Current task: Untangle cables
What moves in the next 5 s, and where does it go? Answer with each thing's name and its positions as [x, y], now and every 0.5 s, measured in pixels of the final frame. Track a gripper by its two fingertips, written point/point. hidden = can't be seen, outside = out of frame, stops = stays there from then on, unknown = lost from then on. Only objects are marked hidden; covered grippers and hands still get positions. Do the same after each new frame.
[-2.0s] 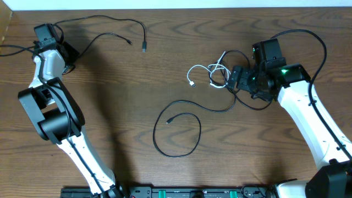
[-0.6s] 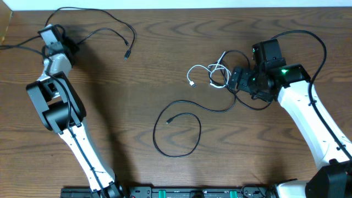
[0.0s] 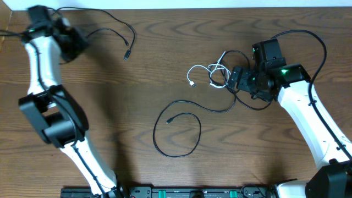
short black cable: [90, 29] [90, 29] [90, 29] [90, 29] [89, 29] [86, 29] stops
robot's left gripper: [88, 49]/[96, 43] [136, 57]/[140, 56] [137, 47]/[137, 46] [137, 48]/[138, 48] [129, 48]/[130, 48] [109, 35]/[110, 35] [119, 32]/[120, 32] [96, 49]/[97, 49] [82, 56]/[83, 56] [86, 56]/[87, 55] [86, 50]/[87, 49]

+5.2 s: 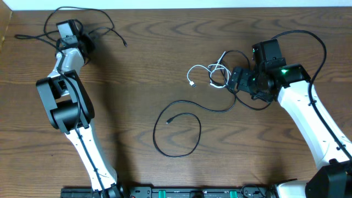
robot's left gripper: [85, 41]/[86, 41] [94, 35]/[95, 34] [91, 12]/[96, 10] [107, 30]/[114, 28] [108, 37]/[119, 34] [119, 33]/[136, 30] [155, 61]/[176, 61] [186, 51]/[209, 57] [218, 62]/[238, 72] [219, 54]/[230, 60] [219, 60]/[226, 64]
robot's right gripper: [230, 81]/[256, 90] [231, 83]/[257, 92] [231, 83]/[256, 92] [231, 83]/[256, 92] [230, 81]/[256, 90] [231, 82]/[256, 91] [233, 85]/[259, 95] [266, 82]/[292, 97] [265, 90]/[292, 105] stops

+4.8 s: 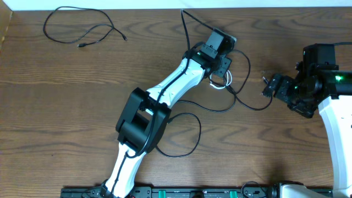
white cable: [213, 73] [213, 73] [224, 63] [225, 54] [207, 36] [180, 37] [162, 55] [165, 61] [173, 64] stops
robot's left gripper: [217, 59]/[228, 65] [223, 60]/[223, 60] [238, 35]/[239, 36] [243, 7]/[244, 8] outside outside [90, 23]/[91, 22] [87, 62]/[101, 52] [104, 63]/[125, 55] [147, 46]/[167, 41] [164, 40]/[180, 48]

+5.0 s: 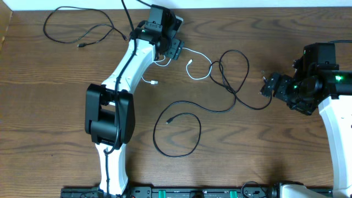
white cable: [174, 64] [176, 60] [179, 56] [186, 49] [192, 37] [189, 31] [190, 30] [206, 23] [200, 18] [162, 31] [116, 32]
robot's left gripper: [164, 40]/[180, 48] [168, 53]/[179, 61] [173, 56]/[174, 56] [179, 20]/[179, 20] [189, 3]/[190, 4] outside outside outside outside outside outside

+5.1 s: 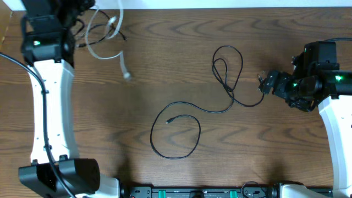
white cable: [107, 32] [105, 31] [126, 34] [96, 53] [67, 72] [59, 77] [57, 78] [57, 79] [59, 80] stops
robot's left gripper: outside outside [98, 2]/[99, 1] [56, 47]/[57, 46] [26, 69]/[27, 68] [5, 68]/[6, 67] [6, 79]/[22, 65] outside/[1, 40] [59, 79]/[65, 67] [62, 79]/[68, 68] [37, 55]/[43, 44]
robot's right gripper: [261, 86]/[288, 98] [262, 83]/[288, 96] [262, 83]/[288, 96] [262, 82]/[288, 95] [262, 82]/[288, 94] [262, 80]/[288, 94] [262, 79]/[288, 93] [262, 79]/[288, 93] [256, 79]/[282, 92] [251, 80]/[278, 92] [251, 80]/[278, 92]

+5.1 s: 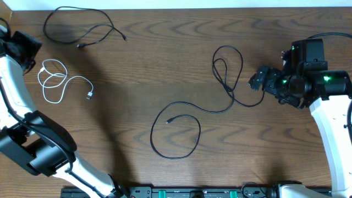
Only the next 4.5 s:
white cable: [61, 81] [61, 81] [55, 77] [48, 73] [42, 73] [44, 77] stops
robot's left gripper: [31, 53]/[37, 42] [45, 76]/[53, 63] [43, 70]/[44, 69] [19, 56]/[20, 56] [5, 53]/[6, 53] [11, 72]/[15, 66] [14, 80]/[22, 66] [32, 77]/[38, 62] [70, 89]/[80, 74] [75, 89]/[86, 78]

